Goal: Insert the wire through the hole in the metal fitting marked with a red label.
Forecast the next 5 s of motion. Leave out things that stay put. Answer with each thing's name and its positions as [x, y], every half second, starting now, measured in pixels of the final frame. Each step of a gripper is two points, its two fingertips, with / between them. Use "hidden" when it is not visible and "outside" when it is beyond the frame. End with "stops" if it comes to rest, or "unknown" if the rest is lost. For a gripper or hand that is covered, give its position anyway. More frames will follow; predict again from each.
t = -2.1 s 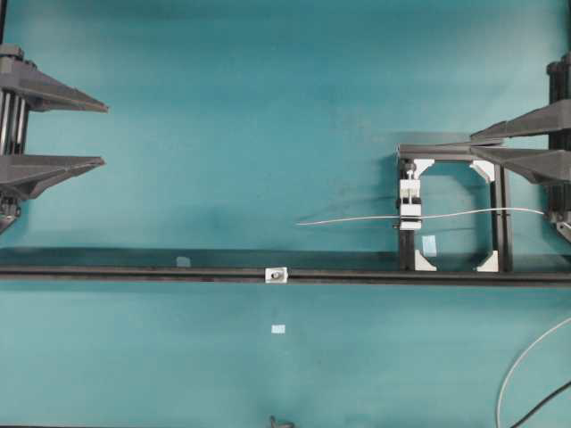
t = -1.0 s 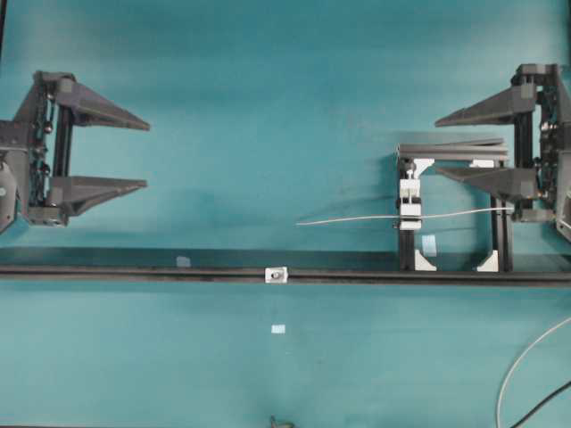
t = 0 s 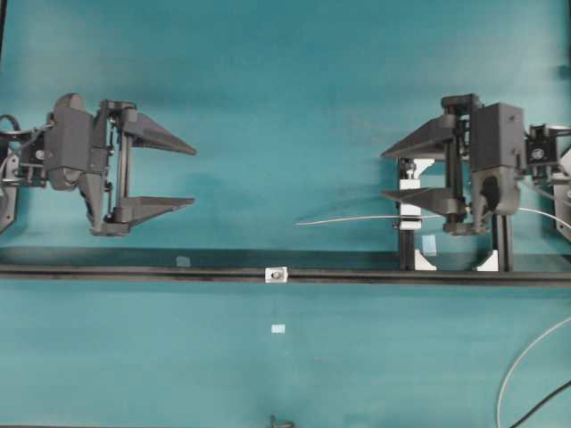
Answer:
thin white wire: [434, 216] [434, 216] [434, 216] [434, 216] [434, 216] [434, 216] [434, 216] [434, 216] [434, 215] [438, 210] [442, 205]
robot's right gripper: [391, 196]/[393, 152] [376, 208]/[379, 166] [358, 224]/[361, 184] [350, 229]/[353, 190] [342, 231]/[345, 199] [346, 232]/[349, 200] [343, 229]/[346, 205] [337, 226]/[339, 210] [338, 218]/[339, 217] [348, 214]/[348, 212] [364, 207]/[364, 206]

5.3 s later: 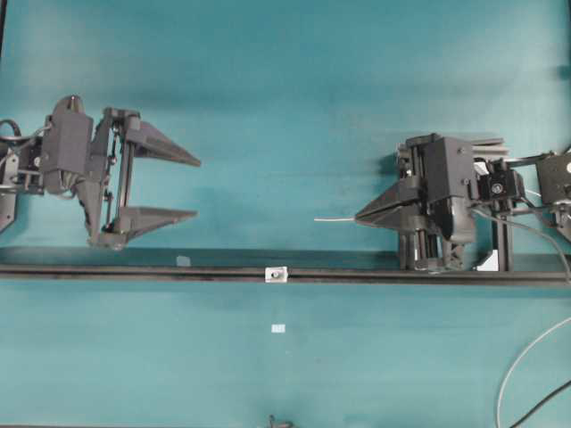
thin white wire: [444, 202] [445, 220] [443, 236] [441, 239] [443, 241] [442, 242] [439, 246] [435, 248] [434, 249] stops
robot's left gripper: [199, 170]/[196, 218] [192, 203]/[183, 251] [208, 223]/[199, 269] [218, 232]/[209, 276] [219, 232]/[210, 276] [221, 233]/[212, 277] [225, 235]/[217, 278] [230, 237]/[222, 281] stops
robot's right gripper: [366, 218]/[366, 216] [369, 250]/[369, 249] [362, 272]/[362, 270] [355, 277]/[355, 275] [360, 278]/[361, 277] [359, 278]/[359, 277] [350, 280]/[350, 278] [342, 276]/[342, 274] [339, 278]/[340, 276] [337, 275]/[337, 274] [333, 276]/[333, 275]

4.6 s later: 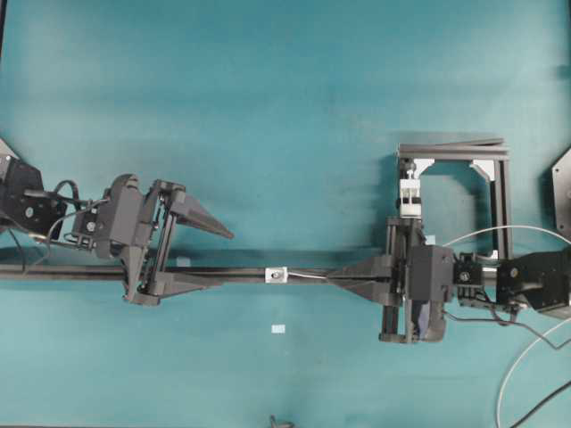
thin white wire: [432, 250] [430, 250] [428, 250] [426, 250] [423, 251] [419, 253] [416, 254] stops
robot's left gripper: [230, 237]/[222, 281] [230, 237]/[221, 281] [230, 237]/[222, 281] [230, 238]/[222, 281] [233, 239]/[224, 282] [238, 241]/[230, 284] [245, 240]/[238, 281] [253, 239]/[251, 278] [253, 264]/[253, 264] [252, 265]/[252, 265] [253, 277]/[252, 278]
robot's right gripper: [335, 276]/[335, 275] [333, 277]/[333, 276] [328, 281]/[329, 280] [323, 270]/[324, 268] [320, 267]/[320, 266] [310, 271]/[310, 269] [300, 273]/[300, 272] stops

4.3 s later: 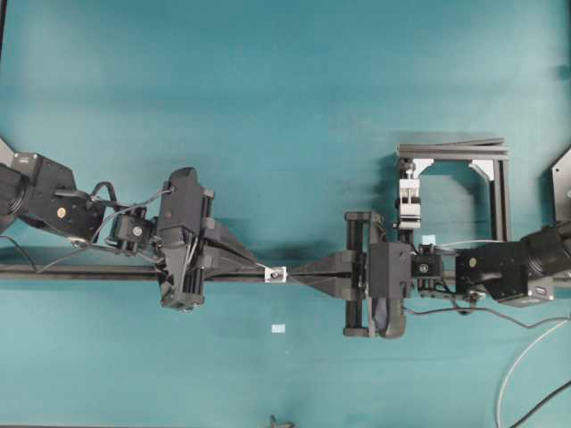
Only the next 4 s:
thin white wire: [414, 254] [413, 254] [412, 254] [410, 254] [392, 276] [379, 292] stops
robot's left gripper: [253, 264]/[253, 265] [252, 270]/[252, 270] [254, 278]/[254, 279] [242, 280]/[242, 280] [203, 283]/[203, 283] [171, 277]/[171, 277] [170, 280]/[170, 280] [169, 276]/[167, 285] [172, 253]/[162, 305]
robot's right gripper: [297, 273]/[297, 271] [297, 275]/[297, 273] [296, 297]/[299, 252] [304, 298]/[308, 244] stops

